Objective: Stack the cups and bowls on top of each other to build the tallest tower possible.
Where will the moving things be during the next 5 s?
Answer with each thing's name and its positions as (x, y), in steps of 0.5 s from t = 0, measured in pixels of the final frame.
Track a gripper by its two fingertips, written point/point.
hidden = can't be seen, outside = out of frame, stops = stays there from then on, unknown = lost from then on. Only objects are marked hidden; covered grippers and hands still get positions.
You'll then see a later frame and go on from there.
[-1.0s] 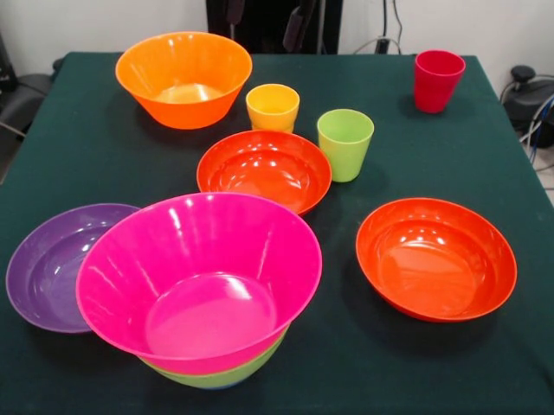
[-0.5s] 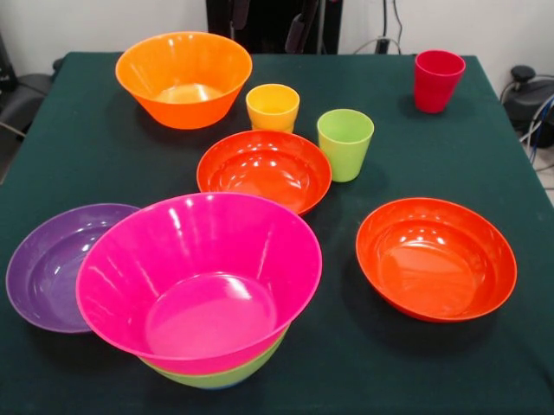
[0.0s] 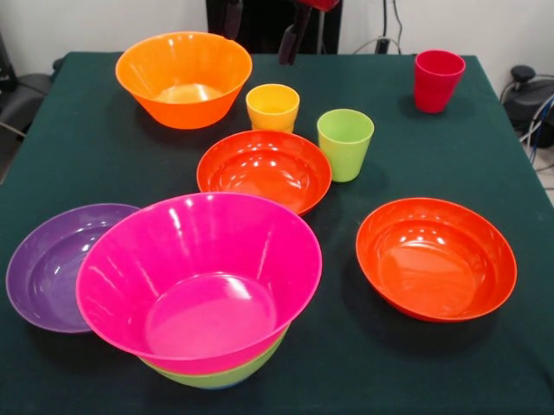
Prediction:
gripper: (281, 61)/(240, 41) (271, 77)/(231, 57) (270, 80)/(230, 59) (266, 92)/(229, 71) (254, 103)/(221, 82) (258, 101)/(228, 79) (279, 104)/(250, 84) (311, 111)/(282, 92) (318, 112)/(290, 94) (318, 112)/(289, 94) (315, 121)/(286, 102)

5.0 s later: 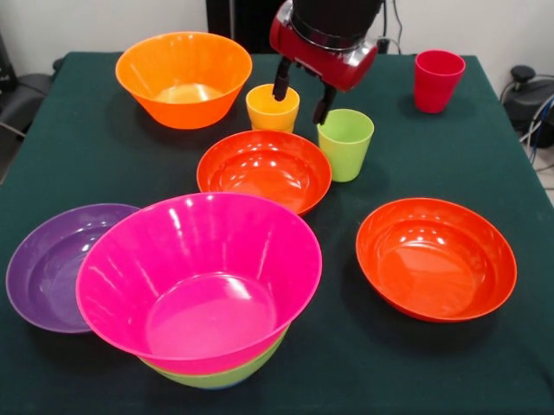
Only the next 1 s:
gripper: (315, 119)/(287, 101) (303, 147)/(275, 130) (292, 137)/(268, 120)

